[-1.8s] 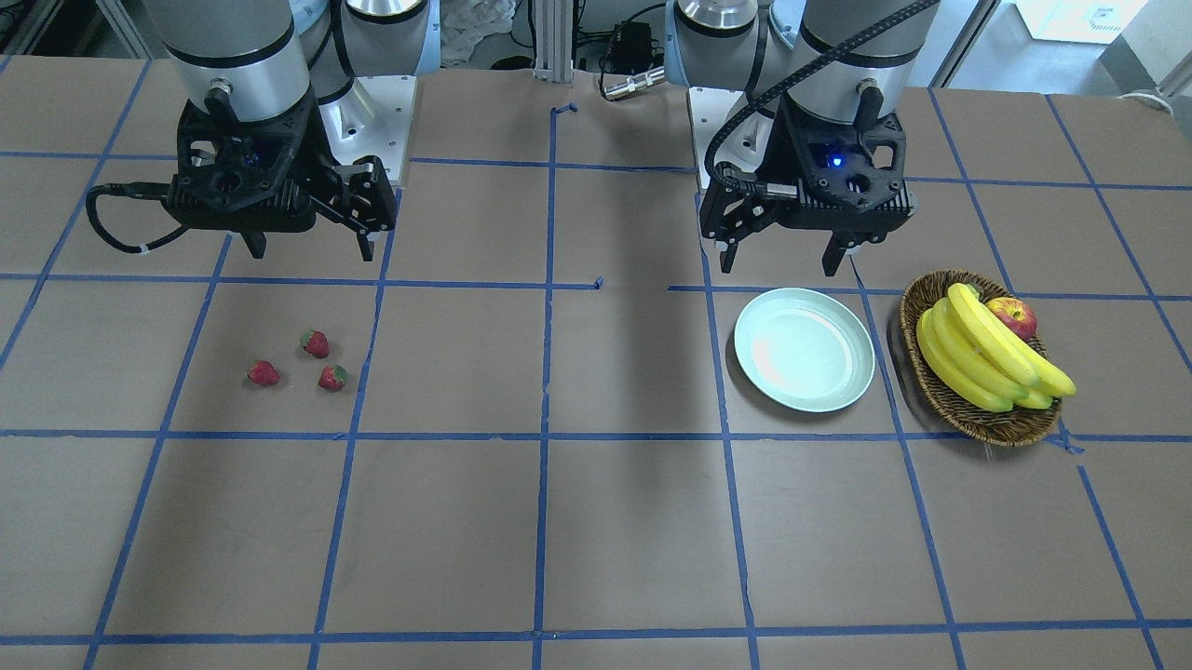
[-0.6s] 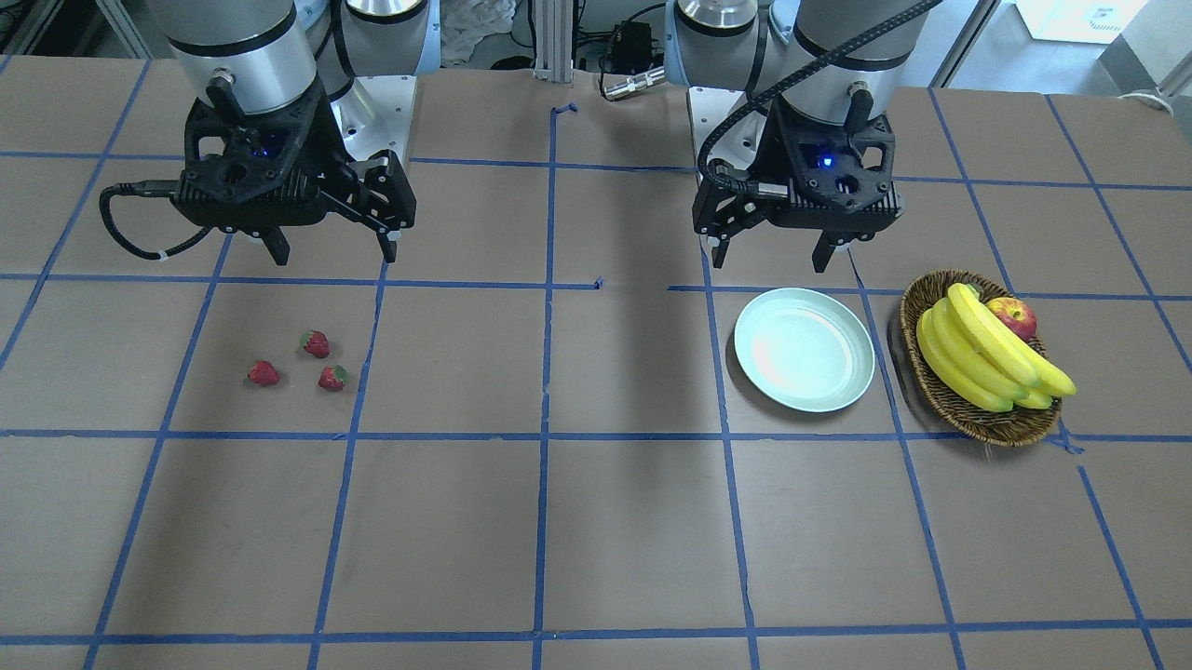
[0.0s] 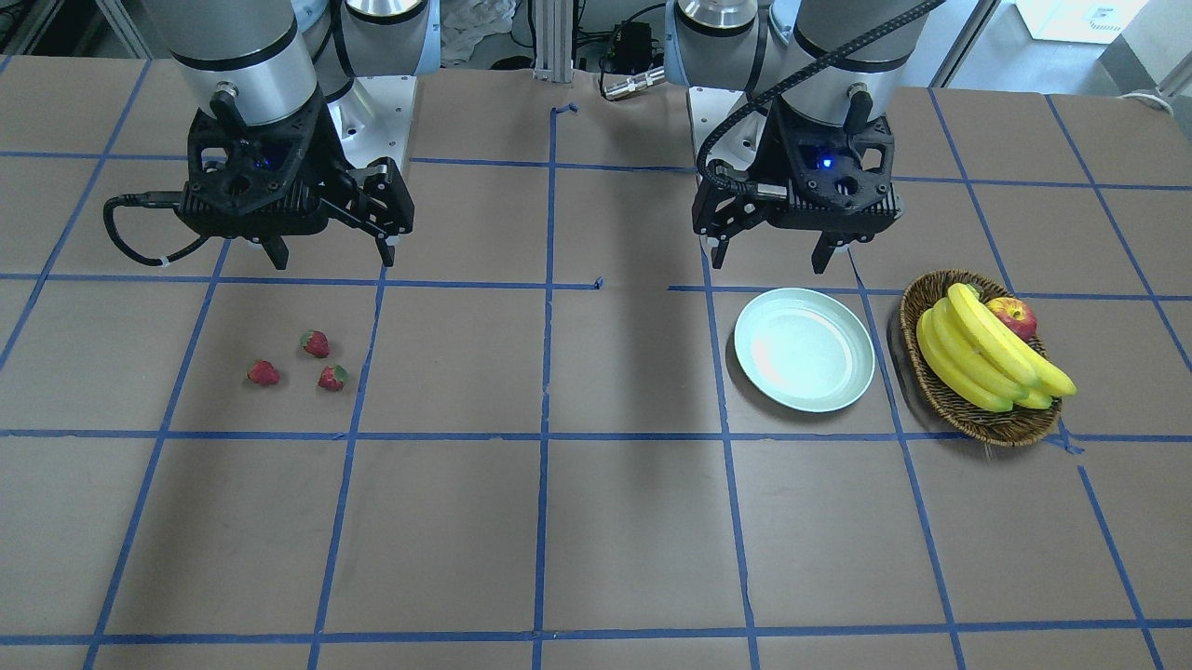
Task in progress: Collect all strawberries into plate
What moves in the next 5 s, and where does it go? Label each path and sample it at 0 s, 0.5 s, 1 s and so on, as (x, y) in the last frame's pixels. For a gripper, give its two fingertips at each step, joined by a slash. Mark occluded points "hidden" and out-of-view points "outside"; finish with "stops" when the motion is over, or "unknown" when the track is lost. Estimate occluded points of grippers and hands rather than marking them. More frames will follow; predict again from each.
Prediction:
robot's right gripper: (386, 258)/(289, 261) (374, 263)/(276, 266) (273, 302)/(177, 303) (256, 338)/(176, 347) (290, 352)/(220, 363) (295, 364)/(229, 375) (290, 367)/(242, 374) (281, 371)/(254, 375) (286, 393)/(259, 396) (425, 387)/(399, 388) (556, 375)/(531, 374)

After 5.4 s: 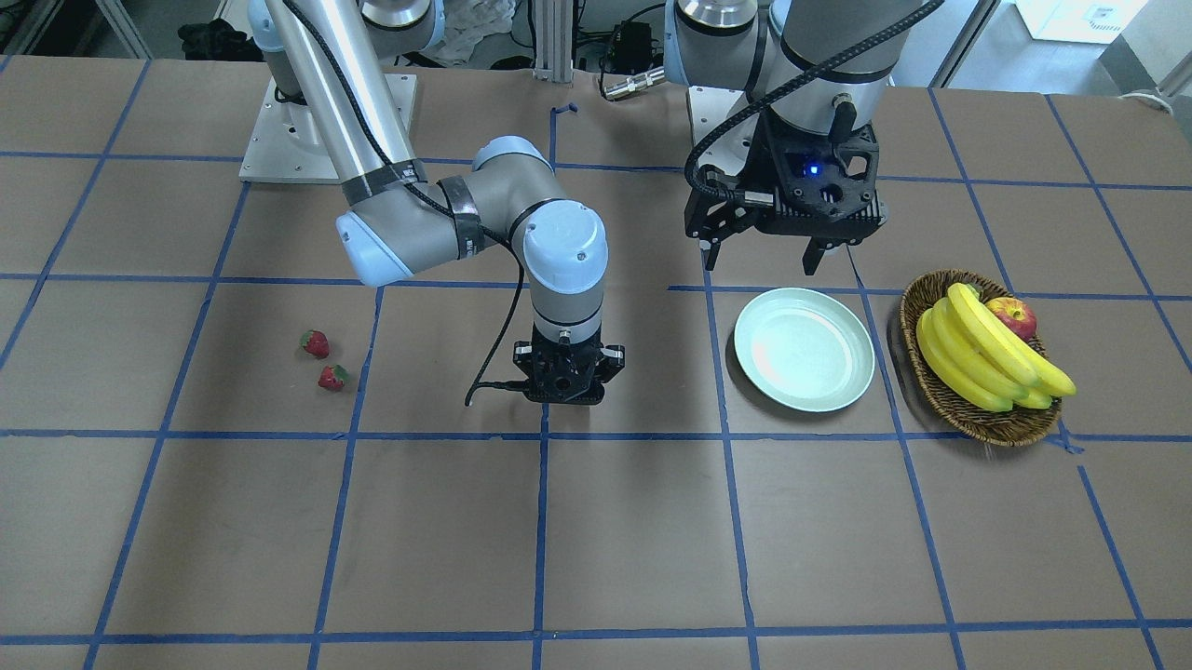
robot's right gripper: (582, 385)/(558, 384) (580, 385)/(515, 384) (459, 391)/(391, 395) (379, 385)/(311, 394) (375, 371)/(310, 378) (363, 371)/(321, 375) (349, 377)/(324, 379) (412, 383)/(386, 384) (553, 358)/(528, 358) (611, 357)/(587, 357) (623, 360)/(600, 361)

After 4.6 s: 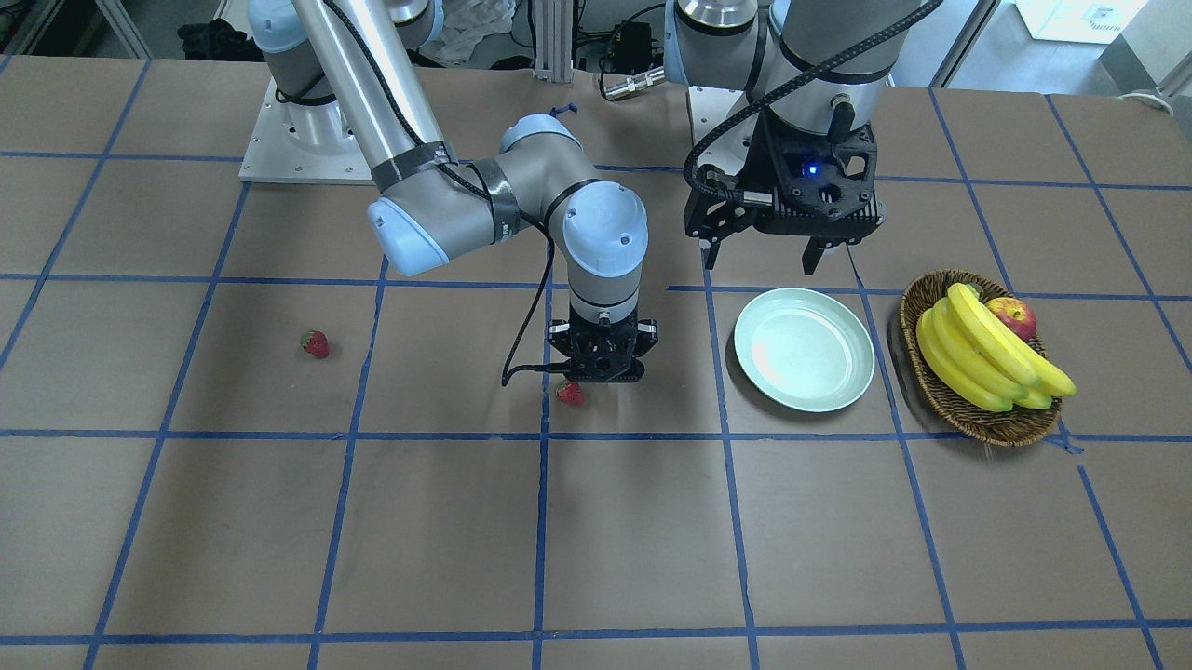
red strawberry: (315, 344) (315, 344) (315, 344) (315, 344) (315, 344) (315, 344) (315, 344) (315, 344) (315, 347) (368, 358) (447, 372)
robot's right gripper: (613, 358)/(589, 358) (625, 361)/(601, 361) (636, 362)/(599, 364) (600, 355)/(533, 360) (473, 343)/(403, 346) (377, 340)/(308, 346) (342, 341)/(275, 350) (344, 340)/(286, 349) (331, 346)/(308, 350) (352, 367)/(328, 368) (459, 373)/(435, 374)

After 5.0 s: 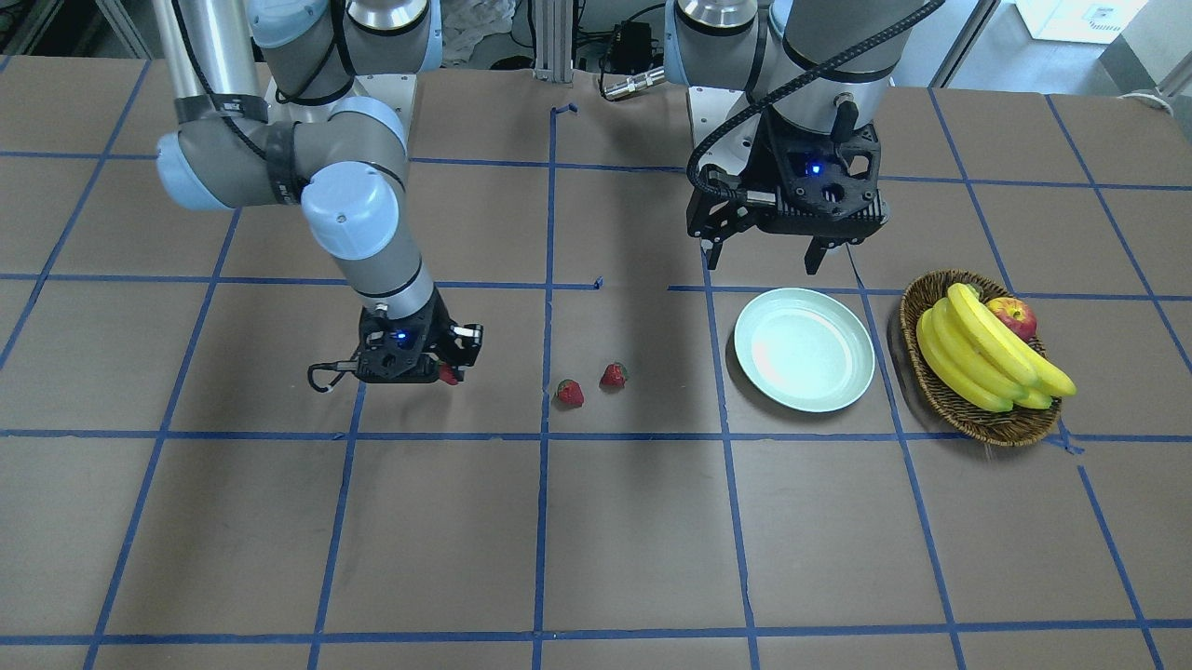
red strawberry: (447, 372) (513, 364) (579, 356) (645, 348) (656, 356) stops
robot's left gripper: (805, 268)/(715, 265) (805, 268)/(715, 265) (805, 268)/(715, 265) (804, 268)/(714, 265) (804, 268)/(714, 265) (806, 268)/(716, 265) (805, 269)/(716, 266) (799, 270)/(712, 267) (798, 270)/(711, 267) (781, 289)/(699, 286) (760, 322)/(683, 319)
robot's right gripper: (459, 373)/(435, 374) (581, 355)/(557, 354) (631, 338)/(608, 337) (657, 346)/(635, 345) (666, 354)/(642, 353) (660, 338)/(598, 337) (555, 329)/(486, 325) (462, 293)/(379, 289) (338, 264)/(240, 254) (336, 231)/(238, 221) (361, 214)/(271, 207)

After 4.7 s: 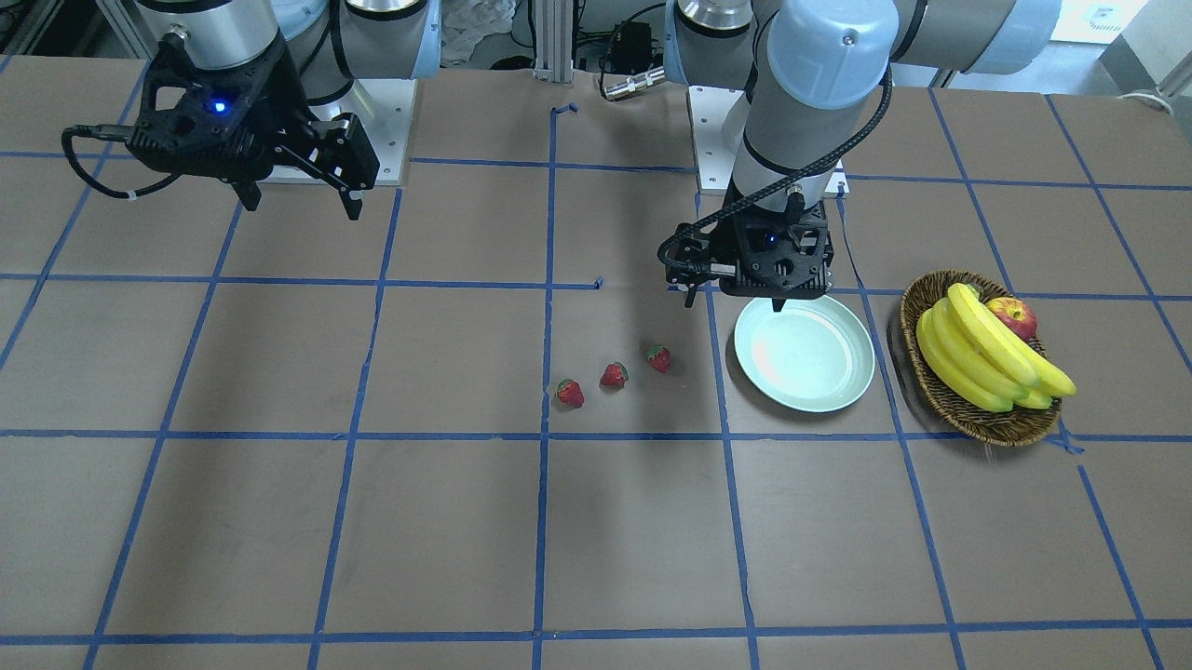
red strawberry: (658, 357) (658, 357) (658, 357) hidden hidden hidden hidden hidden hidden (832, 328) (832, 328)
robot's left gripper: (773, 304)/(693, 301) (743, 337)/(671, 334) (712, 353)/(654, 353) (698, 361)/(646, 362) (680, 360)/(642, 359) (681, 369)/(659, 368) (767, 363)/(744, 361) (813, 348)/(790, 345) (820, 352)/(757, 346) (722, 364)/(657, 363) (658, 379)/(599, 382)

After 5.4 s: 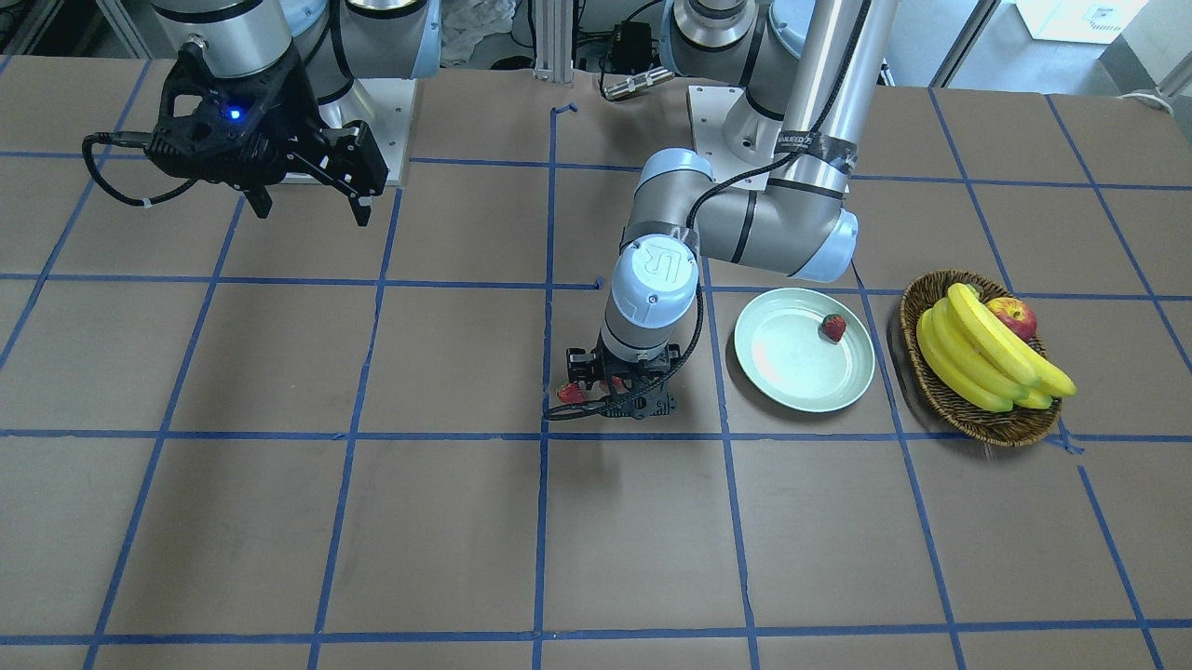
red strawberry: (613, 376) (613, 376) hidden hidden hidden hidden (782, 348) stops
robot's left gripper: (641, 381)/(591, 384) (628, 382)/(604, 383) (675, 371)/(650, 372) (785, 350)/(761, 348) (810, 341)/(785, 338) (789, 357)/(723, 358) (681, 376)/(615, 381) (617, 391)/(555, 402) (602, 390)/(547, 402) (583, 395)/(561, 400) (626, 381)/(603, 383)

